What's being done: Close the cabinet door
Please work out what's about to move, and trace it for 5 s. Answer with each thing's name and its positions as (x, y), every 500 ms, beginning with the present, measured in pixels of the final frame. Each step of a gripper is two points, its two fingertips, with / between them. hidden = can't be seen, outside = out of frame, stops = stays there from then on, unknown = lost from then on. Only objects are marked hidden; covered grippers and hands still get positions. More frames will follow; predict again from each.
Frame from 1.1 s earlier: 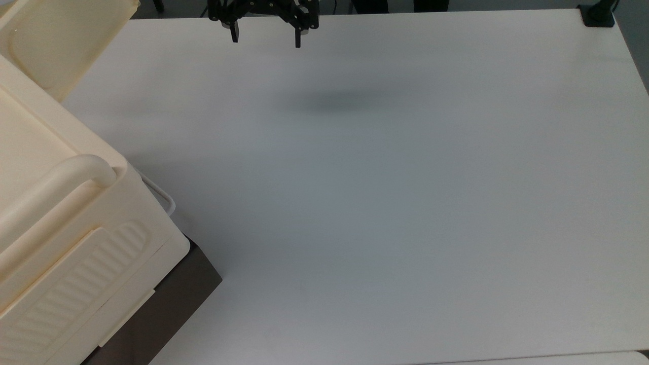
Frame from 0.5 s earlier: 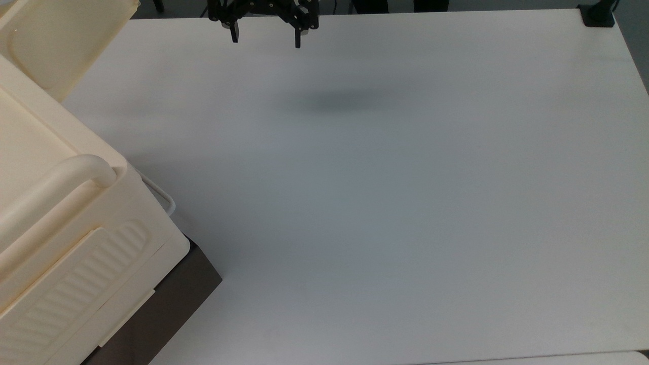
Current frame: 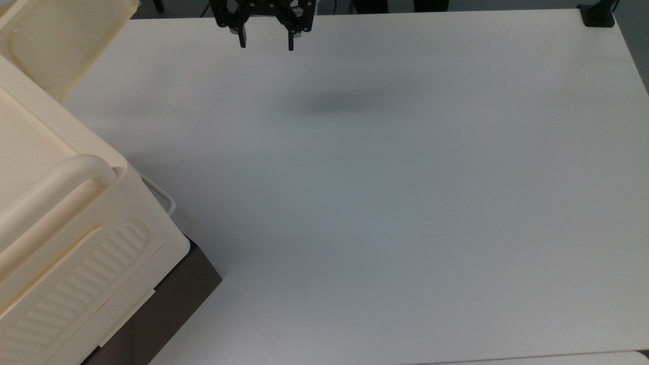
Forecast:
cream cabinet door: (63, 30) (63, 30) (63, 30) (63, 30) (63, 30) (63, 30) (67, 33) (113, 64) (89, 141) stops
gripper: (246, 42)/(290, 44) (266, 46)/(267, 46) (213, 2)/(214, 2) outside outside outside outside outside (68, 38)/(68, 38) (120, 71)/(120, 71) (144, 121)/(145, 121)

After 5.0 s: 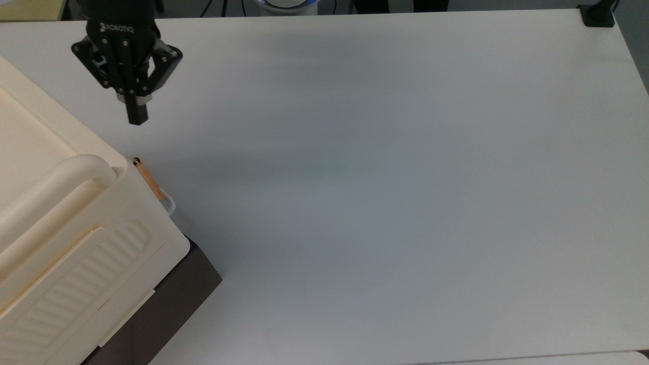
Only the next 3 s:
gripper: (143, 122)/(144, 122) (93, 121)/(93, 121) (79, 122)/(80, 122) (171, 130)/(171, 130) (256, 51)/(257, 51) (246, 20)/(258, 20) (210, 16)/(266, 19)

